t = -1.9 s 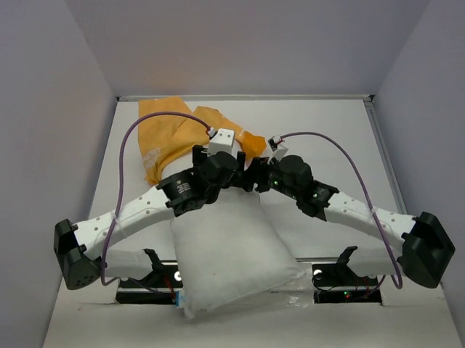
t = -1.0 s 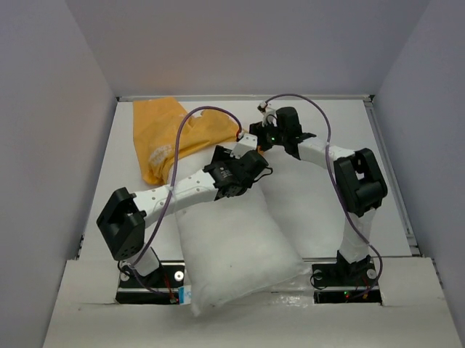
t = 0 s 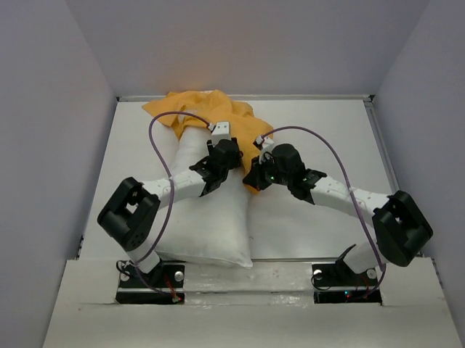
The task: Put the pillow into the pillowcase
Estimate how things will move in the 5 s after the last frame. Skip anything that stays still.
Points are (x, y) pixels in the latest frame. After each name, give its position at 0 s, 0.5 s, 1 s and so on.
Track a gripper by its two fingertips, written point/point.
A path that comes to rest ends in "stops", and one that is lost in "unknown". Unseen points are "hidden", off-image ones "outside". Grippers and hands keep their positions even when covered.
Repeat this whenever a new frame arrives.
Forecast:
white pillow: (203, 199) (199, 200) (201, 201) (202, 201) (203, 199) (206, 194) (212, 184) (211, 177) (224, 167) (221, 184) (224, 181)
orange pillowcase: (218, 127) (226, 128) (232, 126) (232, 125) (232, 125) (233, 124) (239, 124) (258, 134) (280, 141) (289, 149) (279, 135)
robot's left gripper: (223, 154)/(236, 153) (223, 151)/(238, 146) (240, 161)/(263, 164) (212, 190)/(236, 194) (232, 177)/(257, 184) (236, 173)/(258, 183) (248, 166)/(248, 166) (244, 157)/(244, 157) (249, 156)/(249, 156) (239, 156)/(264, 159) (202, 169)/(206, 168)
robot's right gripper: (242, 182)/(242, 182) (250, 179)/(250, 179) (276, 153)/(276, 153) (276, 169)/(288, 168) (282, 178)/(297, 181) (273, 170)/(274, 170) (251, 178)/(251, 178) (245, 205)/(245, 205) (253, 209)/(267, 200) (286, 159)/(305, 163) (267, 132)/(281, 132)

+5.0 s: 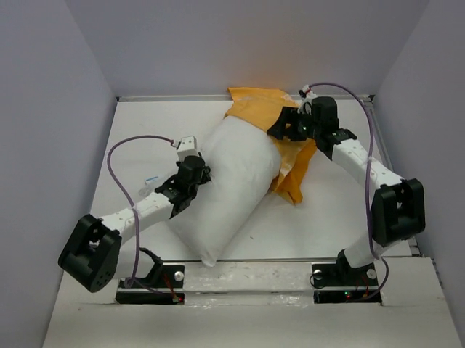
white pillow: (224, 181) (288, 190) (288, 190) (288, 190) (288, 190) (288, 190) (283, 184) (280, 173) (284, 172) (294, 181) (296, 181)
orange pillowcase: (279, 135) (248, 122) (248, 122) (248, 122) (248, 122) (247, 122) (237, 115) (242, 101) (244, 103) (242, 124) (247, 122)
robot's left gripper: (202, 169)/(206, 168) (253, 177)/(271, 182) (242, 126)/(259, 132) (244, 124)/(258, 132) (243, 119)/(256, 128) (250, 122)/(250, 122) (259, 131)/(259, 131) (283, 123)/(283, 123) (277, 154)/(277, 154) (282, 159)/(282, 159) (224, 168)/(243, 171)
robot's right gripper: (267, 132)/(281, 132) (253, 94)/(270, 91) (278, 172)/(282, 171) (279, 182)/(285, 180) (272, 185)/(282, 182) (262, 156)/(282, 152) (254, 141)/(254, 141) (275, 123)/(275, 123) (278, 130)/(278, 130) (277, 137)/(277, 137) (290, 119)/(306, 123)

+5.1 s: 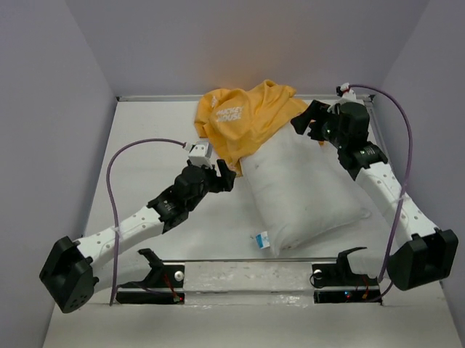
white pillow: (296, 181) (296, 181) (290, 175) (289, 161) (286, 154) (273, 157) (270, 160) (273, 163) (285, 161) (286, 162) (279, 171)
orange pillowcase: (248, 122) (251, 122) (237, 122) (214, 145) (199, 169) (194, 180) (194, 195) (199, 200) (205, 194) (209, 194) (201, 193)
robot's left gripper: (218, 172)/(236, 174) (225, 163)/(241, 165) (233, 157)/(233, 157) (247, 168)/(247, 168) (270, 159)/(270, 159) (260, 203)/(262, 204) (242, 137)/(260, 149) (229, 155)/(235, 156) (255, 141)/(255, 141) (245, 136)/(260, 141) (244, 137)/(249, 138)
robot's right gripper: (291, 121)/(307, 124) (252, 160)/(270, 155) (251, 156)/(266, 151) (264, 128)/(264, 128) (266, 144)/(266, 144) (246, 141)/(246, 141) (275, 128)/(294, 130) (304, 157)/(304, 157) (256, 202)/(256, 202) (291, 146)/(313, 147) (292, 167)/(292, 167)

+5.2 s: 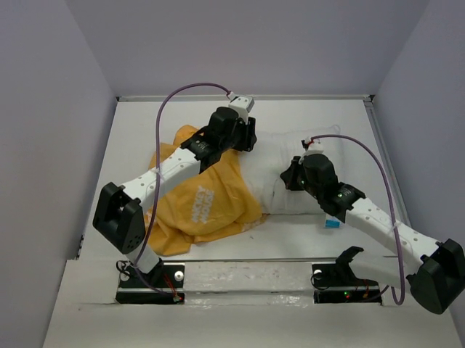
white pillow: (275, 175) (273, 176) (269, 184) (263, 200) (258, 207) (260, 206) (262, 206) (266, 209) (271, 216) (282, 203) (287, 195)
orange pillowcase: (196, 193) (194, 192) (188, 192) (176, 193) (168, 194) (169, 194) (170, 194) (171, 191) (186, 185) (227, 143) (252, 126)
robot's left gripper: (246, 136)/(256, 140) (219, 136)/(238, 140) (230, 145)/(237, 147) (247, 132)/(247, 132) (236, 140)/(249, 145) (210, 159)/(224, 164) (228, 149)/(228, 149) (239, 146)/(239, 146) (262, 149)/(262, 149) (286, 164)/(286, 164) (285, 168)/(285, 168)
robot's right gripper: (281, 176)/(281, 176) (279, 176)/(279, 176) (278, 177)/(278, 177) (269, 187)/(269, 187) (255, 196)/(255, 196) (257, 196)/(257, 196) (253, 200)/(253, 200) (247, 166)/(263, 155) (240, 178)/(240, 178) (270, 147)/(270, 147) (279, 144)/(279, 144)

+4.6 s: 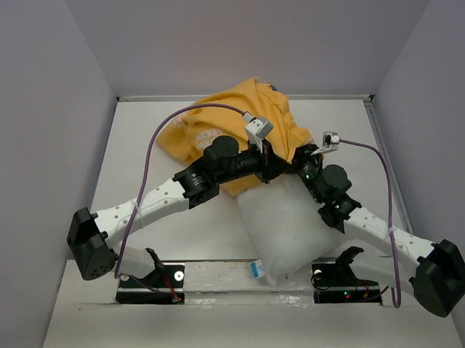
white pillow: (285, 199) (287, 194) (291, 191) (292, 190) (294, 175) (292, 173) (290, 173) (256, 147) (307, 140) (268, 152) (245, 162)
orange pillowcase: (237, 132) (256, 125) (255, 127) (259, 128) (262, 121) (261, 119) (260, 119) (202, 135) (205, 164) (181, 170) (165, 168)
robot's left gripper: (292, 167)/(292, 167) (284, 163)/(293, 168) (214, 180)/(233, 182) (220, 187)/(236, 185) (241, 179)/(245, 179) (236, 178)/(251, 175) (250, 168)/(250, 168) (243, 186)/(243, 186) (278, 170)/(278, 170) (247, 211)/(247, 211) (235, 168)/(247, 175)
robot's right gripper: (276, 143)/(276, 143) (279, 140)/(282, 142) (284, 151)/(303, 152) (253, 197)/(276, 186) (277, 172)/(277, 172) (278, 166)/(278, 166) (279, 164)/(279, 164) (271, 125)/(271, 125) (302, 119)/(302, 119) (261, 155)/(261, 155) (269, 142)/(290, 142)

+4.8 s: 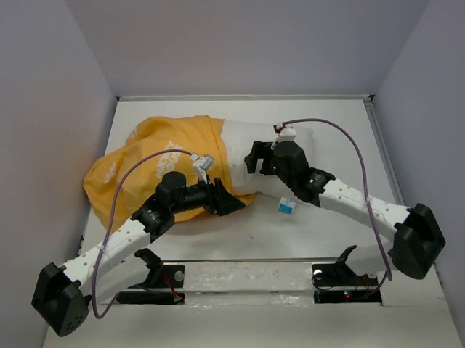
white pillow: (247, 159) (242, 168) (236, 177) (235, 192) (243, 191) (251, 191) (259, 190) (263, 193) (267, 196) stops
orange pillowcase: (166, 168) (163, 169) (160, 170) (189, 141) (211, 137) (233, 134) (256, 131) (248, 133) (241, 135) stops
robot's left gripper: (235, 199)/(245, 204) (213, 125)/(235, 125) (228, 127)/(228, 127) (252, 133)/(252, 133) (254, 142)/(254, 142) (266, 157)/(266, 157) (280, 163)/(280, 163) (262, 178)/(267, 181) (274, 180)/(296, 197) (292, 187)/(311, 207) (291, 186)/(309, 206)
robot's right gripper: (247, 157)/(268, 156) (298, 142)/(318, 148) (277, 185)/(277, 185) (243, 223)/(253, 216) (247, 173)/(268, 166) (247, 169)/(247, 169) (267, 148)/(267, 148) (271, 157)/(274, 158) (287, 157)/(299, 159) (304, 159)/(320, 164) (296, 157)/(300, 159)

